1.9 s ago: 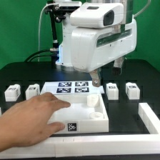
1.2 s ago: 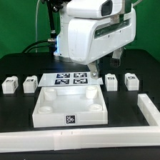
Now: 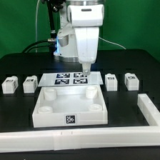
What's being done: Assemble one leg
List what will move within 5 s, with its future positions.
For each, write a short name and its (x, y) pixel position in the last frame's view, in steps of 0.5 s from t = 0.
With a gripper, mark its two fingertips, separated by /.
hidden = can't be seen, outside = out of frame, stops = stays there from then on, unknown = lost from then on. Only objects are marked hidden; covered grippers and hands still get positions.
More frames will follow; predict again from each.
white square tabletop: (70, 105) (70, 105) (70, 105) (70, 105) (73, 105) (74, 106) (85, 108) (106, 113) (111, 114) stops
robot gripper: (86, 75)/(86, 63) (83, 76)/(76, 65) (80, 94)/(77, 80) (78, 97)/(76, 85) (78, 93)/(77, 88) (78, 92)/(77, 89) (89, 94)/(88, 91) (114, 99)/(113, 96) (120, 101)/(118, 97) (119, 106)/(116, 94) (119, 108)/(114, 92)

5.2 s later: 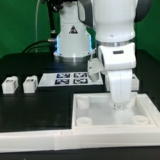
white tagged table leg: (132, 82) (132, 82) (132, 82) (132, 82) (132, 82) (132, 82) (132, 82) (132, 81) (134, 81) (135, 81) (135, 75)
robot gripper: (119, 108)/(114, 92) (120, 97)/(126, 83) (121, 85)/(139, 75) (122, 73)/(151, 67) (123, 73)/(154, 69) (122, 74)/(153, 73) (122, 77)/(150, 76) (124, 80)/(148, 78) (127, 82)/(144, 81) (130, 82)/(140, 82) (129, 76)/(140, 76)

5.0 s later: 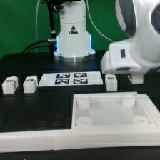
white tagged table leg: (135, 75) (135, 60) (136, 50) (134, 40) (139, 45) (148, 71) (148, 78) (147, 86) (145, 96) (143, 102) (142, 103)
robot gripper: (129, 76)/(140, 76) (128, 60)/(142, 58) (127, 47)/(145, 44) (123, 35)/(143, 32) (127, 39)/(148, 35) (136, 66)/(157, 61) (135, 73)/(157, 68) (135, 80)/(156, 75) (133, 90)/(154, 84) (131, 96)/(152, 90) (131, 97)/(152, 91)

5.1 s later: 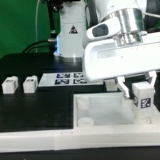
robot gripper: (131, 98)/(152, 91) (125, 100)/(159, 91) (122, 100)/(159, 91) (121, 94)/(159, 85) (117, 88)/(156, 80) (116, 92)/(153, 84) (116, 92)/(154, 83) (119, 92)/(156, 82) (125, 98)/(153, 87) (128, 97)/(152, 91) (129, 93)/(151, 95)

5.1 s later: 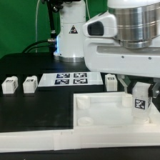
robot gripper: (130, 93)/(151, 96) (131, 91)/(146, 100) (134, 88)/(147, 102) (131, 85)/(156, 102) (126, 93)/(159, 97) (131, 96)/(158, 96) (131, 95)/(158, 98) (130, 94)/(159, 100) (128, 92)/(159, 101) (123, 96)/(159, 98) (125, 98)/(158, 96)

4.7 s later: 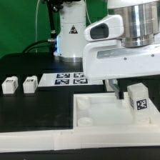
white tagged table leg: (139, 104) (141, 104) (143, 104) (142, 104) (142, 104) (142, 104) (142, 104) (142, 104) stops
robot gripper: (121, 98)/(159, 96) (128, 98)/(157, 96) (129, 95)/(149, 99) (135, 90)/(139, 101) (131, 92)/(149, 101) (126, 95)/(158, 98) (127, 98)/(159, 96) (132, 96)/(153, 99) (136, 92)/(148, 101) (134, 94)/(152, 100) (129, 98)/(156, 98)

